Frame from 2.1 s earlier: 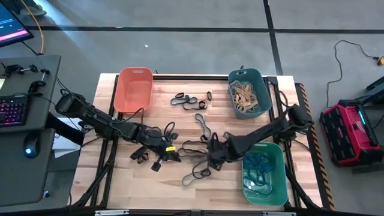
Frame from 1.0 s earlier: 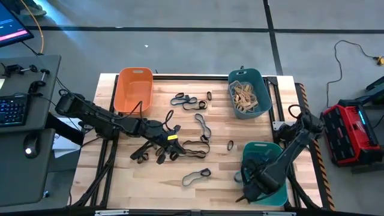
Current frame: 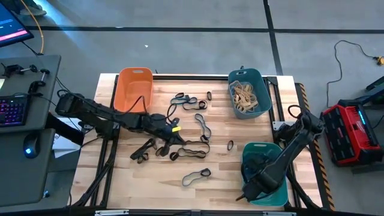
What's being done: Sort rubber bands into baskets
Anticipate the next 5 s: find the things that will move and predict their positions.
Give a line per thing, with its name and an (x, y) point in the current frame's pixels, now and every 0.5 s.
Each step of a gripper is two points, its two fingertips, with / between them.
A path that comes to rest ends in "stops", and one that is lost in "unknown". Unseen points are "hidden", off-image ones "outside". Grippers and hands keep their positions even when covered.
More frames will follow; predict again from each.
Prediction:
wide blue rubber band: (184, 101) (184, 101) (184, 101) (184, 101) (184, 101) (184, 101) (184, 101) (184, 101) (183, 105) (186, 112) (189, 126)
robot's left gripper: (186, 144)/(186, 144) (184, 133)/(184, 133) (180, 124)/(180, 124) (175, 115)/(175, 115) (174, 109)/(174, 109) (173, 104)/(173, 106) (175, 101)/(175, 105) (173, 104)/(173, 107) (176, 113)/(176, 113) (183, 120)/(183, 120) (190, 133)/(190, 133)
robot's right gripper: (258, 167)/(263, 162) (243, 157)/(243, 157) (217, 151)/(217, 151) (203, 142)/(203, 142) (203, 144)/(203, 144) (205, 148)/(205, 148) (205, 148)/(205, 148) (206, 149)/(206, 149) (207, 152)/(207, 152) (202, 143)/(204, 137) (194, 137)/(197, 130)

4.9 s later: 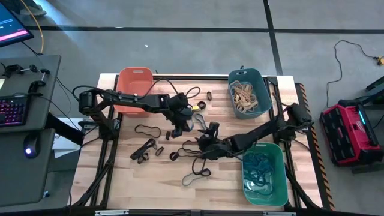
wide blue rubber band: (188, 125) (192, 130) (195, 136) (199, 142) (219, 153) (240, 164) (249, 168) (250, 170) hidden hidden (254, 171)
robot's left gripper: (190, 131)/(190, 131) (192, 137)/(192, 137) (193, 139)/(193, 139) (196, 140)/(194, 144) (200, 140)/(197, 146) (198, 145)/(195, 151) (198, 145)/(195, 151) (198, 147)/(195, 154) (195, 153)/(191, 159) (188, 151)/(184, 158) (179, 147)/(176, 154)
robot's right gripper: (196, 137)/(198, 131) (194, 137)/(196, 130) (195, 135)/(196, 131) (201, 136)/(201, 136) (220, 148)/(220, 148) (246, 163)/(246, 163) (258, 167)/(258, 167) (254, 167)/(258, 162) (234, 168)/(236, 162) (212, 169)/(213, 163) (207, 172)/(208, 167)

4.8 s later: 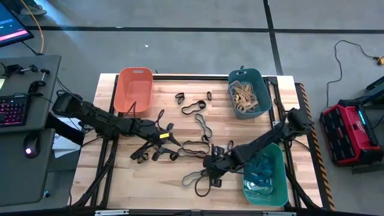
small black rubber band: (206, 172) (206, 172) hidden hidden hidden (189, 136) stops
grey-blue rubber band: (196, 177) (196, 177) (196, 177) (196, 177) (196, 177) (196, 177) (196, 177) (196, 177) (197, 177) (204, 175) (220, 178)
robot's right gripper: (207, 171)/(208, 166) (206, 168)/(206, 167) (197, 152)/(197, 152) (189, 140)/(189, 140) (188, 135)/(189, 133) (194, 142)/(195, 140) (207, 171)/(207, 170) (206, 170)/(207, 165) (208, 169)/(208, 168) (217, 163)/(217, 163) (232, 161)/(232, 161)

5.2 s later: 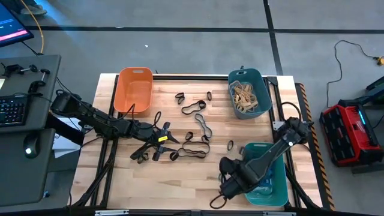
grey-blue rubber band: (226, 178) hidden hidden hidden hidden hidden hidden (255, 182) stops
robot's right gripper: (236, 166)/(236, 166) (249, 181)/(249, 181) (266, 177)/(266, 177) (267, 166)/(267, 166) (265, 169)/(268, 165) (252, 166)/(253, 165) (233, 155)/(233, 155) (212, 136)/(212, 136) (204, 131)/(204, 131) (202, 127)/(205, 123) (202, 127)/(207, 122)

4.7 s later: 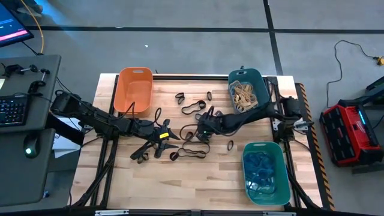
grey-blue rubber band: (203, 125) (205, 126) (207, 127) (222, 142) (246, 161) hidden hidden hidden hidden (257, 167) (257, 167)
robot's left gripper: (180, 140)/(179, 147) (180, 140)/(179, 147) (180, 140)/(179, 147) (180, 139)/(179, 146) (180, 138)/(179, 145) (180, 137)/(179, 144) (180, 137)/(179, 144) (180, 137)/(179, 144) (179, 140)/(179, 142) (172, 140)/(171, 142) (171, 138)/(169, 144)
robot's right gripper: (202, 128)/(206, 123) (203, 127)/(206, 124) (206, 128)/(206, 128) (222, 144)/(222, 144) (257, 162)/(257, 162) (260, 169)/(260, 169) (260, 168)/(265, 164) (238, 146)/(240, 143) (206, 139)/(206, 139) (201, 133)/(201, 133) (201, 135)/(201, 135)

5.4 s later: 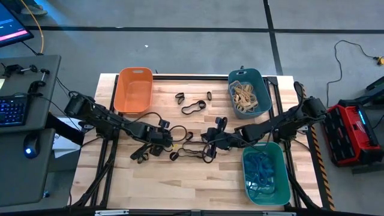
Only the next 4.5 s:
robot's left gripper: (169, 136)/(167, 140) (174, 135)/(174, 135) (159, 101)/(159, 101) (143, 88)/(143, 88) (144, 92)/(144, 92) (137, 91)/(137, 91) (138, 94)/(138, 94) (136, 90)/(137, 92) (135, 86)/(137, 92) (141, 106)/(142, 112)

